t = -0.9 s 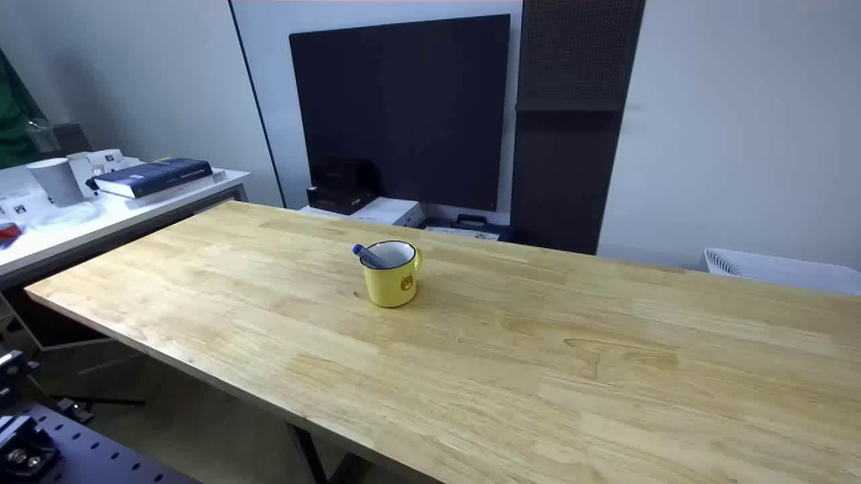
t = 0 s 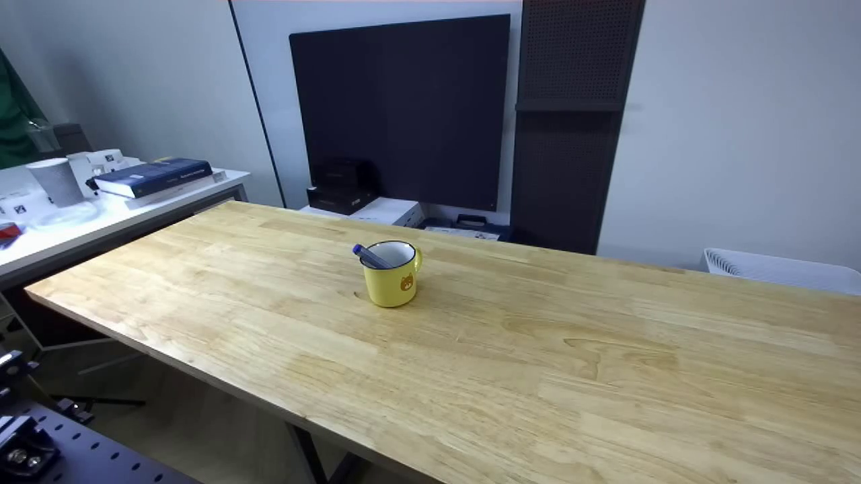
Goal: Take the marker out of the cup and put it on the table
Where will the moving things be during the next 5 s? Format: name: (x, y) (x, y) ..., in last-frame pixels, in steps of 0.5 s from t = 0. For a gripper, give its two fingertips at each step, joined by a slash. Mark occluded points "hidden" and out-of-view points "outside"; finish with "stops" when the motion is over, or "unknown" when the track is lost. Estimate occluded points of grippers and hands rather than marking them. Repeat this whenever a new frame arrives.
gripper: outside outside (418, 30)/(363, 39) (429, 97)/(387, 98) (400, 150)/(360, 145) (406, 156)/(368, 150) (402, 197)/(371, 187) (388, 232)/(361, 218) (379, 244)/(354, 229) (379, 254)/(354, 239) (366, 265)/(353, 256)

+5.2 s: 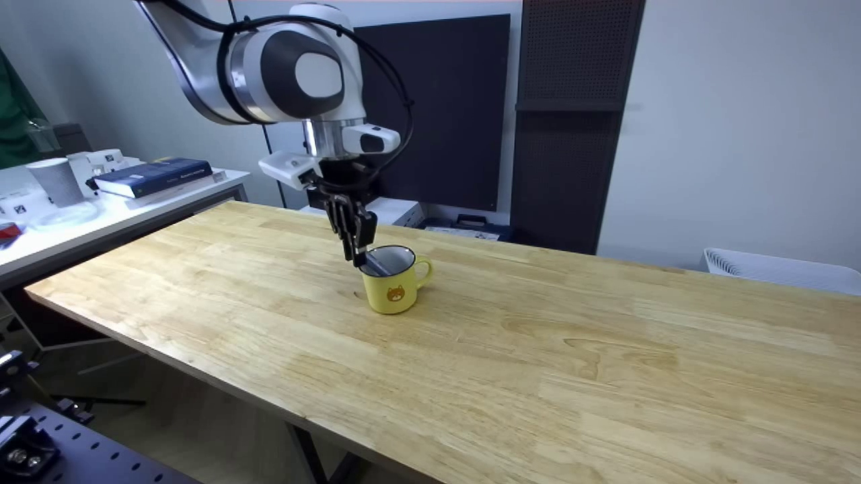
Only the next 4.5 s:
grey marker with blue cap: (382, 269) (380, 268) (379, 255) (370, 236) (348, 216) (347, 210) (356, 227) (357, 254) (350, 270) (337, 278)
gripper: (361, 264)/(353, 259) (354, 264)/(348, 260) (357, 254)/(351, 251) (348, 230)/(341, 228) (322, 209)/(315, 208) (318, 200)/(310, 201) (341, 222)/(331, 224) (338, 255)/(328, 257) (340, 267)/(322, 270) (353, 261)/(312, 266)

